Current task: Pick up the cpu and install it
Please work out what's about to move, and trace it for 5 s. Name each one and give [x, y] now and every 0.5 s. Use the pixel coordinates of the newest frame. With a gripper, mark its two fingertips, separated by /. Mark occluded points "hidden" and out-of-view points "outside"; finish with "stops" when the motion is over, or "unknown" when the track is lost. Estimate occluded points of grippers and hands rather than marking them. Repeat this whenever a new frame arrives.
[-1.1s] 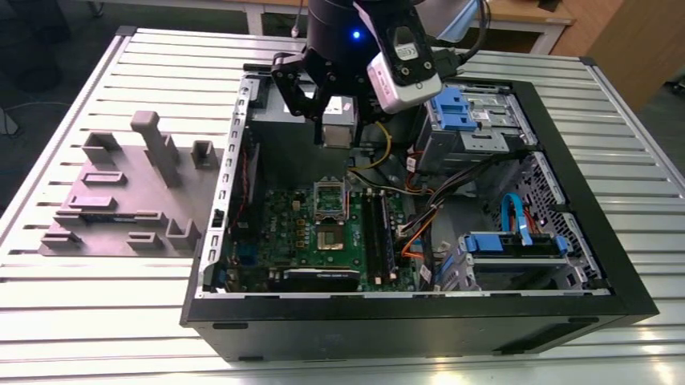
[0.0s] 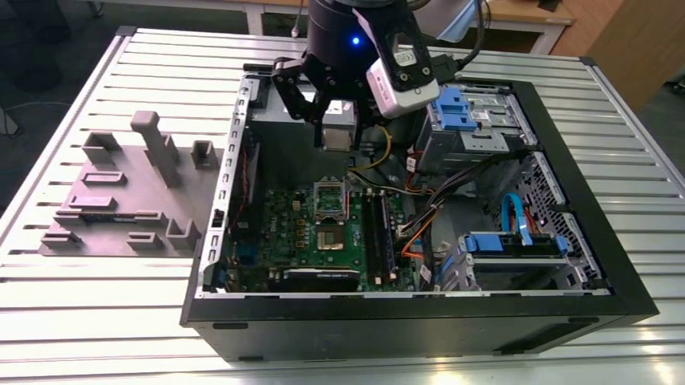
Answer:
square silver CPU: [337, 140] [337, 145] [337, 150] [337, 153] [337, 156] [336, 159] [336, 160] [336, 162] [336, 164] [335, 168] [336, 171]
gripper: [355, 144]/[322, 142] [354, 149]/[322, 148] [354, 154]/[322, 153] [354, 158]/[322, 157] [353, 164]/[322, 163] [353, 164]/[322, 163] [353, 165]/[322, 164] [353, 165]/[322, 164] [353, 169]/[322, 168] [352, 174]/[322, 173] [353, 176]/[323, 175]

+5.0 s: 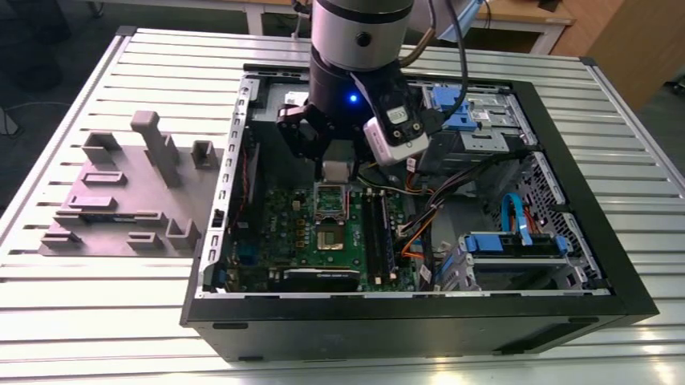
square silver CPU: [336, 171] [336, 172] [336, 173] [336, 176] [335, 179] [335, 181] [335, 184] [335, 186] [334, 188] stops
gripper: [353, 176]/[323, 175] [353, 177]/[323, 176] [353, 177]/[323, 176] [353, 179]/[323, 178] [352, 184]/[323, 184] [352, 186]/[323, 185] [352, 186]/[323, 185] [352, 186]/[323, 185] [352, 189]/[323, 188] [351, 193]/[323, 192] [351, 197]/[323, 197]

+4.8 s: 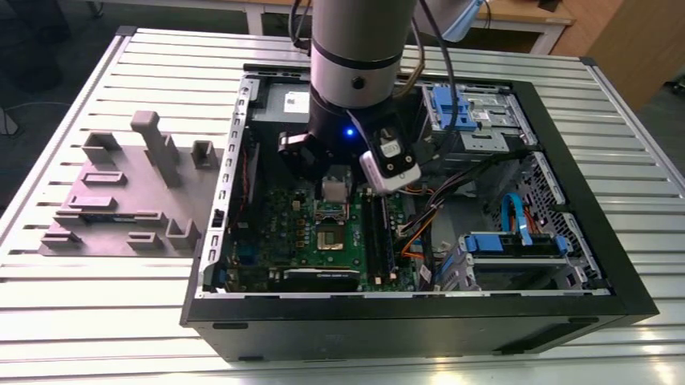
square silver CPU: [334, 191] [334, 195] [335, 198] [335, 201] [335, 204] [334, 208] [334, 211] [334, 214] [334, 219] stops
gripper: [351, 195]/[323, 195] [351, 200]/[323, 200] [353, 202]/[325, 202] [352, 205]/[325, 206] [352, 208]/[325, 208] [352, 208]/[325, 209] [352, 213]/[324, 213] [351, 217]/[324, 217] [351, 223]/[324, 223] stops

